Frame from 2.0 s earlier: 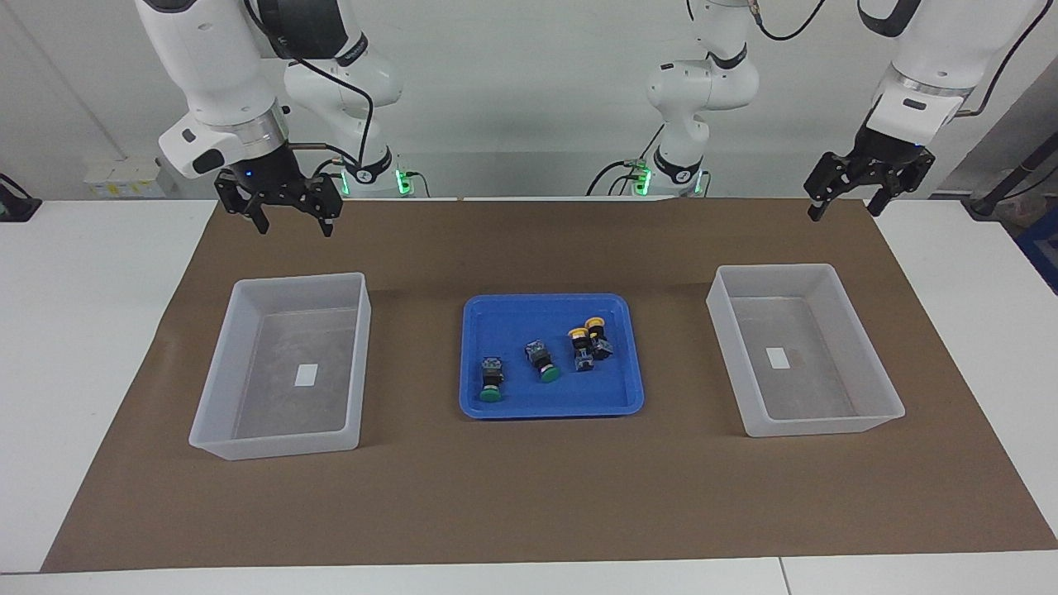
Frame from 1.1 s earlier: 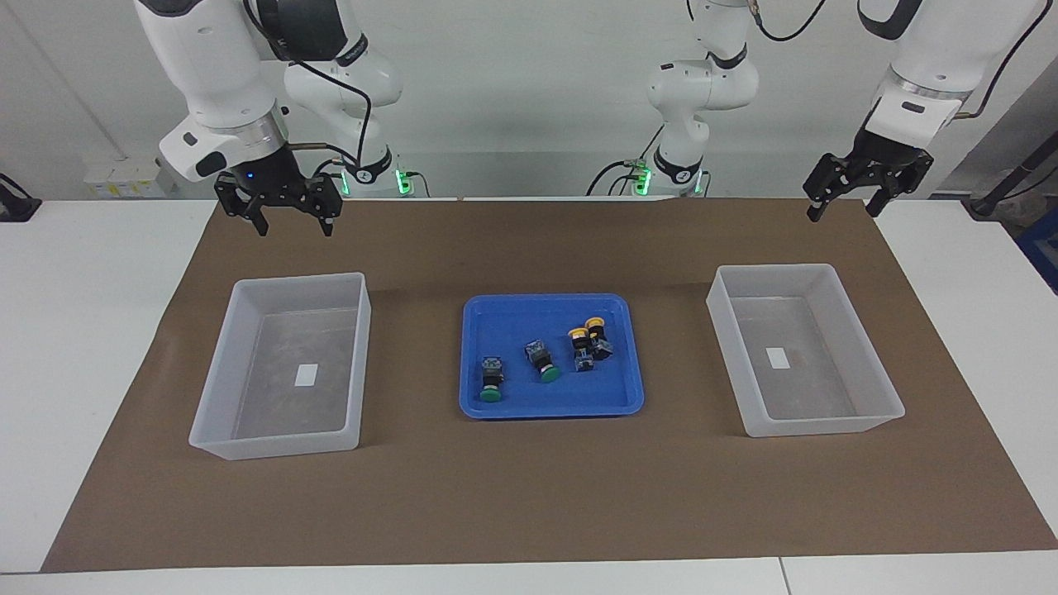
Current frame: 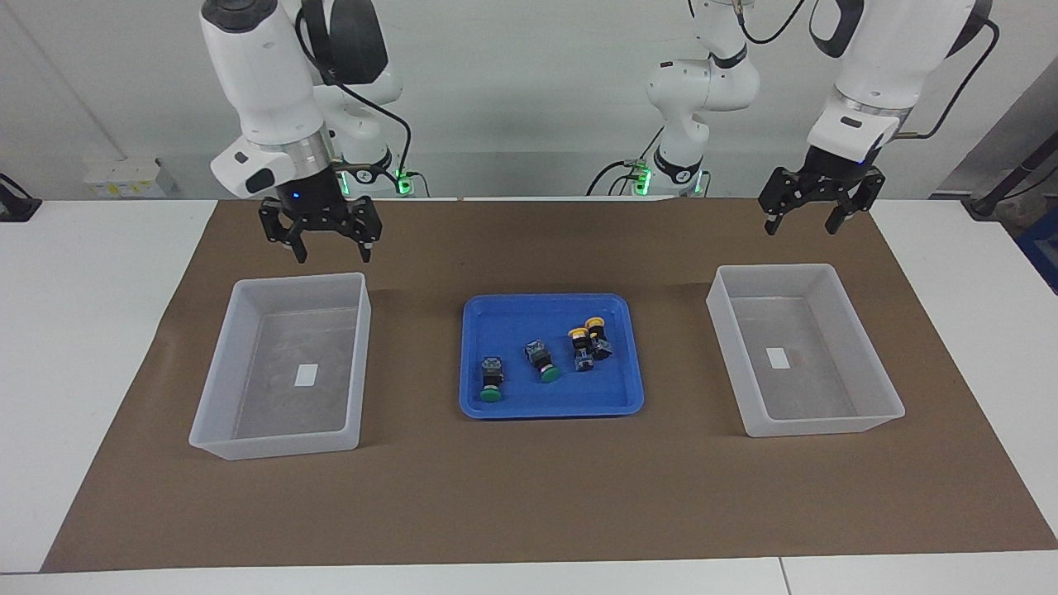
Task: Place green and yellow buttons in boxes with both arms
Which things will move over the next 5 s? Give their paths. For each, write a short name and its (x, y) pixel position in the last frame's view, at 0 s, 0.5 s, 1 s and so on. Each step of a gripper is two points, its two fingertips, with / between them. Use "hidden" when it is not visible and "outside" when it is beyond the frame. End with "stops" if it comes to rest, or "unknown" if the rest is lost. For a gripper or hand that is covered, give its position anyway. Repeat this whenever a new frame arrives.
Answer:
green push button: (491, 378) (491, 378) (491, 378) (491, 378) (491, 378) (490, 378) (461, 368) (378, 359) (291, 365) (270, 391) (272, 407)
robot's left gripper: (774, 231)/(830, 229) (726, 253)/(778, 249) (666, 284)/(713, 279) (630, 325)/(674, 318) (628, 330)/(670, 324) (623, 332)/(665, 326) (606, 345)/(647, 339) (590, 348)/(625, 344) (591, 352)/(618, 349) (593, 353)/(612, 350) (598, 352)/(603, 351)
robot's right gripper: (304, 259)/(364, 258) (389, 316)/(442, 315) (443, 354)/(492, 352) (462, 362)/(509, 361) (472, 374)/(513, 371) (481, 377)/(501, 376) (450, 358)/(471, 360) (355, 350)/(377, 352) (279, 360)/(302, 359) (260, 386)/(282, 385) (263, 403)/(285, 401)

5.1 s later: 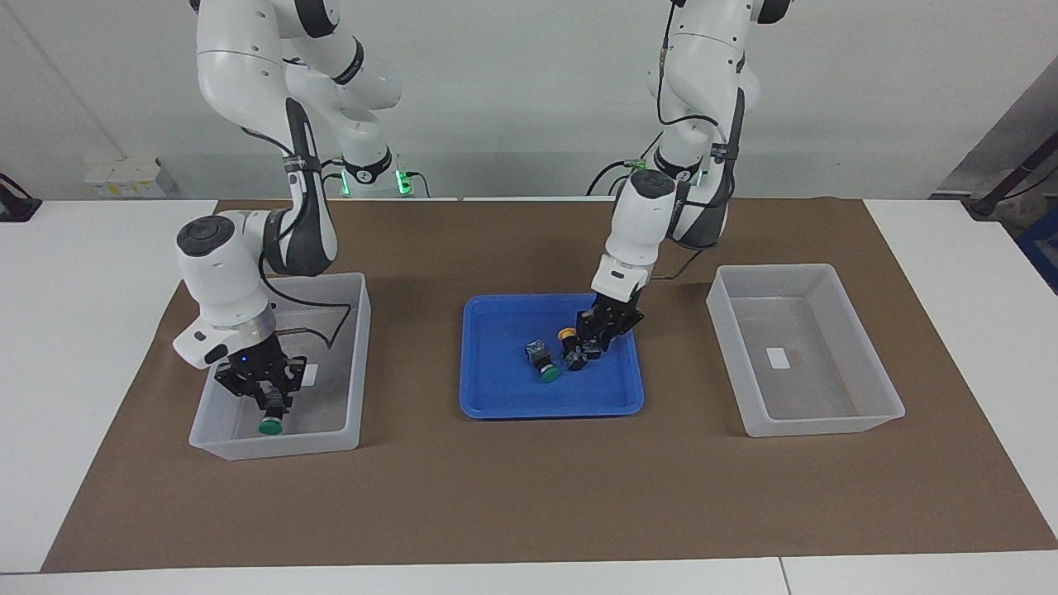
green push button: (542, 362) (542, 362) (542, 362) (542, 362) (542, 362) (542, 362) (542, 362) (542, 362) (542, 362) (539, 362) (515, 363)
yellow push button: (592, 337) (592, 337) (592, 337) (590, 337) (592, 335) (602, 334) (639, 327) (699, 314) (741, 322) (791, 336) (785, 345)
robot's left gripper: (599, 351)/(602, 351) (594, 350)/(609, 348) (585, 348)/(615, 344) (575, 342)/(601, 339) (579, 340)/(597, 338) (584, 342)/(598, 340) (620, 329)/(635, 326) (699, 312)/(715, 310) (781, 320)/(797, 319) (778, 335)/(793, 334) (768, 354)/(783, 353)
robot's right gripper: (264, 405)/(287, 403) (257, 409)/(296, 405) (249, 390)/(303, 387) (289, 343)/(347, 337) (351, 328)/(406, 321) (419, 329)/(469, 319) (467, 340)/(515, 326) (503, 349)/(546, 332) (511, 359)/(550, 343) (524, 358)/(540, 351) (466, 354)/(486, 350)

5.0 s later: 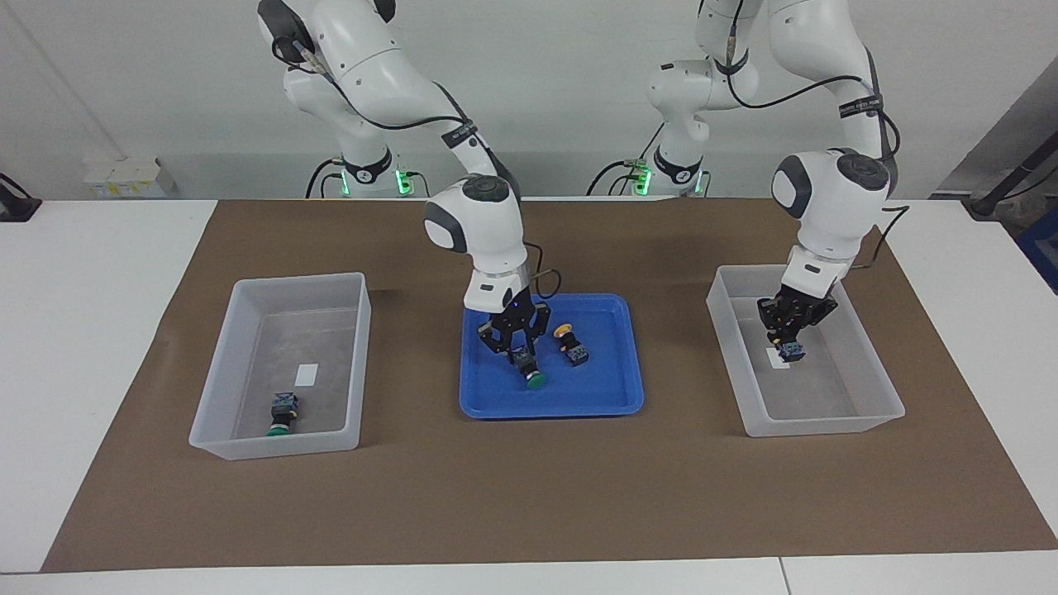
green push button: (527, 365) (390, 343) (346, 351) (304, 374) (302, 399) (303, 407) stops
yellow push button: (787, 342) (767, 368) stops
yellow push button: (570, 344) (570, 344) (570, 344) (570, 344) (570, 344) (570, 344) (570, 344) (572, 344) (572, 344) (572, 345) (596, 345)
robot's left gripper: (769, 354)/(784, 352) (771, 355)/(796, 353) (771, 352)/(803, 350) (700, 357)/(729, 351) (622, 356)/(646, 347) (586, 353)/(608, 344) (568, 364)/(589, 355) (570, 362)/(587, 355) (569, 361)/(584, 355) (577, 365)/(592, 358) (629, 355)/(646, 348)
robot's right gripper: (473, 358)/(493, 353) (381, 328)/(404, 329) (305, 340)/(329, 340) (286, 364)/(309, 364) (292, 387)/(314, 387) (293, 397)/(314, 397) (275, 395)/(321, 395) (265, 345)/(320, 349) (270, 276)/(326, 282) (259, 244)/(318, 250) (258, 235)/(317, 241)

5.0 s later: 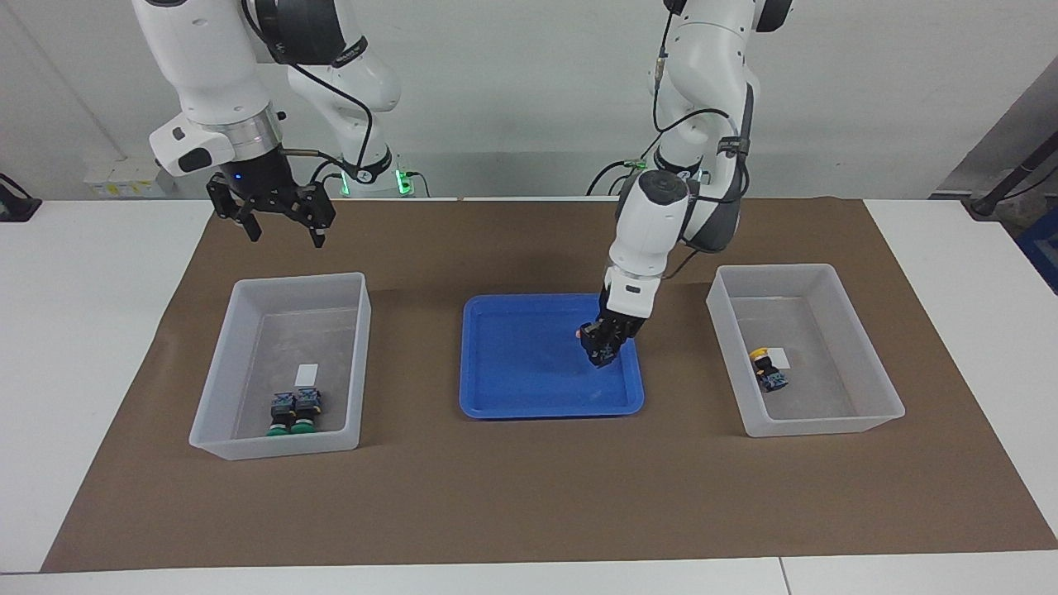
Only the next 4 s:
yellow push button: (597, 345) (736, 334) (807, 332) (816, 324) (811, 350) stops
robot's left gripper: (634, 354)/(652, 348) (732, 350)/(752, 346) (804, 347)/(824, 344) (810, 336)/(830, 334) (809, 334)/(840, 333) (807, 301)/(841, 302) (794, 239)/(838, 242) (806, 217)/(860, 219) (823, 220)/(875, 214)

